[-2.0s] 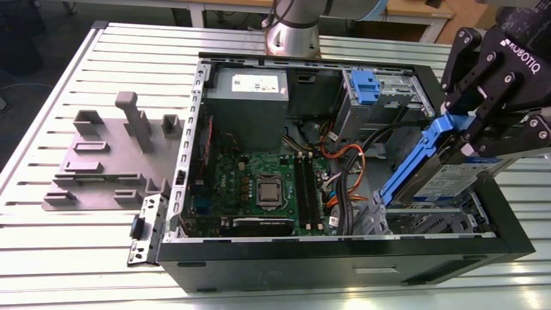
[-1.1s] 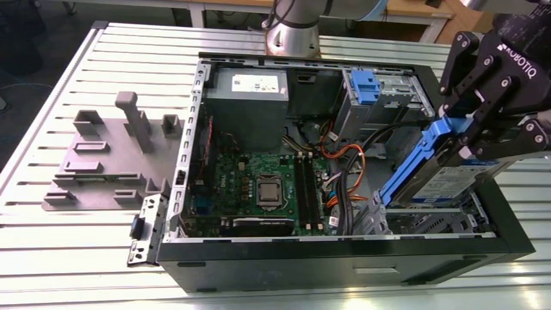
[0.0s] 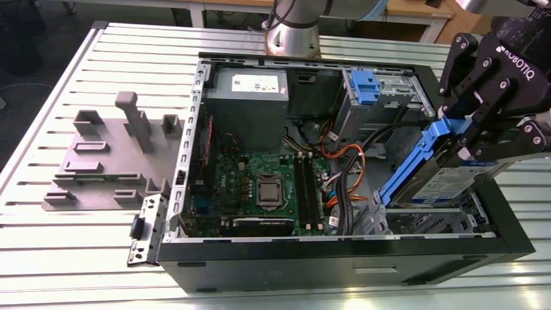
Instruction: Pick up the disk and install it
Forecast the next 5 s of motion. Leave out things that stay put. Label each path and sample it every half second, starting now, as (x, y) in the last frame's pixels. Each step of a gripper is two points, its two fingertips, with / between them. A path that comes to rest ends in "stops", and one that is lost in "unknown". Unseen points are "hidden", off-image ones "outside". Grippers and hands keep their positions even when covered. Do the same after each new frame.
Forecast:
hard disk in blue caddy: (449, 166) (449, 167) (448, 167) (448, 168) (447, 169) (446, 169) (445, 170) (444, 172) stops
gripper: (437, 141)/(447, 161) (437, 141)/(447, 161) (436, 141)/(446, 162) (436, 142)/(445, 163) (434, 143)/(444, 164) (433, 145)/(442, 165) (432, 147)/(441, 167) (430, 148)/(439, 169) (429, 150)/(438, 170) stops

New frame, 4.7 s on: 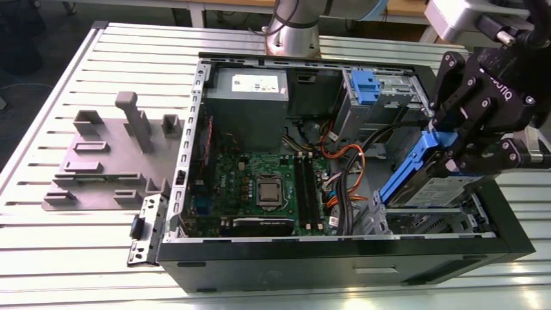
hard disk in blue caddy: (442, 174) (441, 175) (440, 176) (439, 178) (437, 179) (436, 181) (435, 182) (434, 184) (432, 185) stops
gripper: (428, 152)/(436, 172) (427, 153)/(435, 173) (426, 154)/(434, 174) (424, 155)/(433, 175) (423, 157)/(431, 177) (422, 159)/(430, 178) (420, 160)/(428, 180) (419, 162)/(427, 181) (418, 164)/(425, 183) stops

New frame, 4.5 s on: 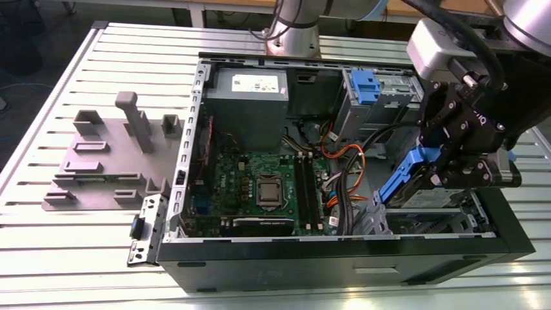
hard disk in blue caddy: (430, 186) (429, 187) (427, 189) (426, 190) (424, 191) (423, 193) (421, 194) (420, 196) (416, 200) (410, 206) (400, 214)
gripper: (416, 165)/(424, 185) (415, 167)/(422, 186) (413, 169)/(421, 188) (412, 170)/(419, 189) (411, 172)/(418, 191) (409, 174)/(416, 193) (407, 176)/(414, 195) (406, 178)/(412, 197) stops

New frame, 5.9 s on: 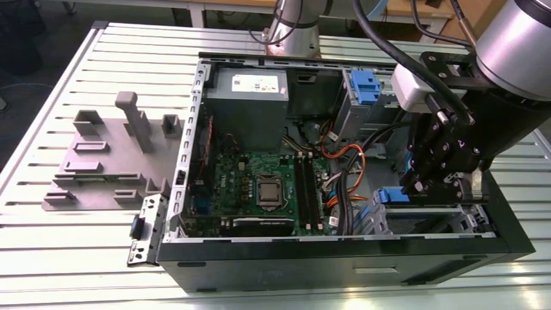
gripper: (408, 184)/(410, 191) (409, 187)/(409, 188) (409, 187)/(409, 188) (409, 187)/(409, 188) (410, 187)/(410, 188) (415, 187)/(415, 188) (419, 188)/(419, 188) (424, 188)/(424, 188) (428, 188)/(428, 188) stops

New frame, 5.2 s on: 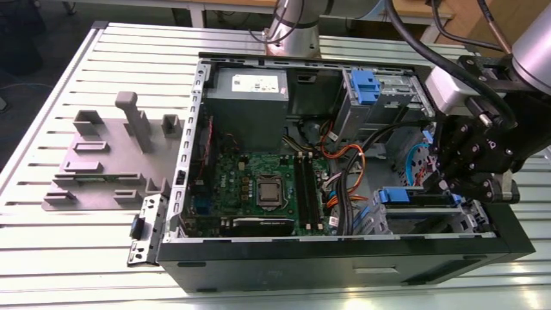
gripper: (432, 188)/(432, 188) (433, 187)/(433, 187) (434, 186)/(434, 186) (437, 185)/(437, 185) (441, 183)/(442, 184) (444, 182)/(445, 182) (448, 180)/(448, 180) (448, 177)/(448, 177) (448, 174)/(448, 175) stops

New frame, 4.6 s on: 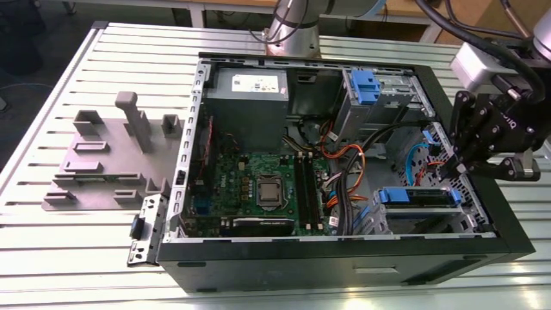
gripper: (449, 173)/(449, 173) (450, 172)/(450, 173) (451, 173)/(451, 173) (453, 172)/(453, 172) (456, 171)/(456, 172) (454, 168)/(459, 176) (454, 168)/(459, 176) (454, 167)/(459, 176) stops

